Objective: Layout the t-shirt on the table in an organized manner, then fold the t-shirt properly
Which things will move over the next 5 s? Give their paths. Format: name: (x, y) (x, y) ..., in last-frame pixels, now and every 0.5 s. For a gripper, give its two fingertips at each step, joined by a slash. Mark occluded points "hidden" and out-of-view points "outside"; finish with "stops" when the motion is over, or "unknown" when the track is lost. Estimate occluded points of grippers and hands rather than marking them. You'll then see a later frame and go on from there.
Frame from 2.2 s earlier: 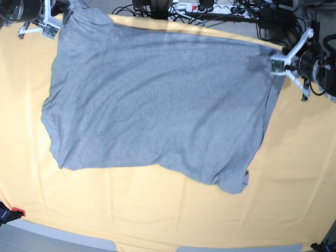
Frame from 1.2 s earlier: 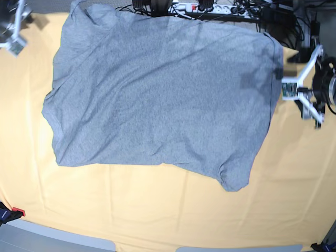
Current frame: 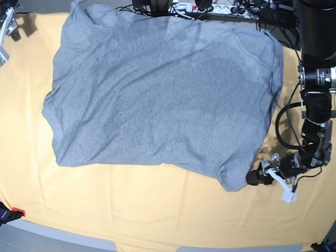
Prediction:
grey t-shirt: (161, 93) (162, 96) (163, 99) (164, 102) (163, 102) (163, 101) (161, 105) (156, 118) (154, 119) (156, 113) (159, 111)
robot's left gripper: (262, 178)/(248, 179) (253, 185)/(253, 185) (251, 219)/(250, 219) (246, 209)/(246, 209) (247, 208)/(246, 208) (243, 192)/(243, 192) (246, 204)/(246, 204) (253, 228)/(252, 228) (245, 212)/(244, 212) (242, 206)/(241, 206) (240, 206)/(240, 206)
robot's right gripper: (21, 38)/(6, 53) (22, 38)/(7, 53) (25, 81)/(8, 96) (46, 149)/(30, 156) (63, 166)/(55, 163) (70, 167)/(62, 165) (63, 173)/(62, 173) (45, 190)/(44, 190) (48, 181)/(47, 181) (58, 160)/(57, 160) (72, 123)/(71, 124)

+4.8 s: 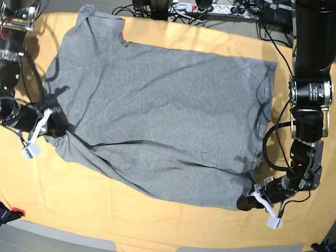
grey t-shirt: (158, 112) (162, 110) (162, 109) (162, 109) (163, 109) (164, 109) stops
robot's right gripper: (66, 135)/(66, 136) (80, 102)/(79, 103) (94, 99)/(86, 112) (78, 133)/(66, 142) (83, 133)/(78, 135) (102, 130)/(101, 131) (138, 99)/(131, 111) (120, 130)/(110, 141) (120, 132)/(115, 137) (121, 158)/(120, 159) (121, 158)/(120, 159)

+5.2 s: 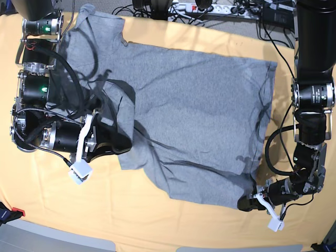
grey t-shirt: (167, 108) (168, 107) (169, 107) (169, 107) (169, 107) (168, 107) (168, 107) (165, 109) (161, 113) (156, 119) (156, 121)
robot's right gripper: (129, 148)/(128, 150) (142, 123)/(134, 141) (128, 126)/(115, 140) (123, 127)/(122, 127) (126, 125)/(118, 134) (120, 119)/(115, 124) (119, 148)/(119, 149) (102, 185)/(101, 186) (85, 199)/(84, 199) (72, 235)/(71, 235) (81, 227)/(80, 227)

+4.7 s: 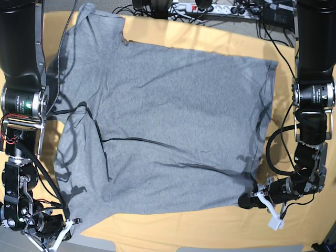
grey t-shirt: (154, 122) (156, 121) (156, 125) (155, 130) (156, 128) (158, 124) stops
robot's left gripper: (242, 203)/(241, 203) (251, 205)/(250, 205) (254, 218)/(254, 218) (255, 221)/(254, 221) (255, 221)/(254, 221) (255, 221)/(254, 221) (255, 219)/(254, 219) stops
robot's right gripper: (74, 238)/(72, 239) (82, 214)/(81, 214) (78, 230)/(77, 231) outside (81, 246)/(60, 250) (66, 249)/(41, 249) (86, 179)/(64, 181) (68, 170)/(51, 164) (74, 170)/(60, 163) (83, 173)/(69, 166) (73, 179)/(72, 178)

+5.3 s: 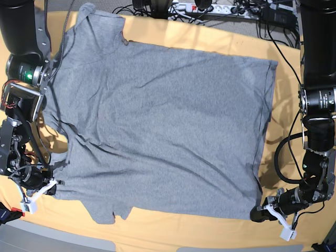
robot's left gripper: (254, 217)/(254, 217) (254, 217)/(254, 217) (259, 227)/(259, 227) (272, 235)/(257, 235) (270, 220)/(256, 219) (267, 217)/(267, 217) (265, 190)/(265, 190) (282, 154)/(282, 154) (297, 104)/(297, 104) (295, 94)/(288, 91) (293, 91)/(286, 88)
robot's right gripper: (58, 195)/(57, 194) (50, 191)/(49, 191) (48, 216)/(47, 216) (46, 216)/(28, 217) (61, 206)/(46, 207) (86, 204)/(85, 204) (79, 170)/(79, 171) (50, 120)/(49, 121) (58, 72)/(57, 72) (59, 74)/(44, 74) (67, 70)/(59, 71)

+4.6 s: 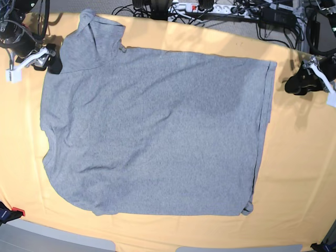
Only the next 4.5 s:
grey t-shirt: (152, 128) (152, 128) (152, 128) (152, 128) (152, 127) (152, 125) (153, 116) (156, 106) (156, 100) (155, 104)
robot's left gripper: (295, 93)/(288, 90) (292, 90)/(285, 88) (289, 72)/(282, 71) (268, 72)/(261, 69) (264, 68)/(262, 67) (275, 64)/(275, 64) (273, 50)/(272, 49) (291, 46)/(290, 45) (289, 29)/(288, 28) (290, 51)/(289, 50)
robot's right gripper: (60, 74)/(46, 73) (66, 70)/(62, 70) (64, 68)/(64, 68) (65, 67)/(64, 67) (65, 66)/(65, 66) (55, 63)/(55, 63) (59, 46)/(58, 46) (60, 25)/(59, 26) (63, 19)/(62, 20) (64, 21)/(63, 22)

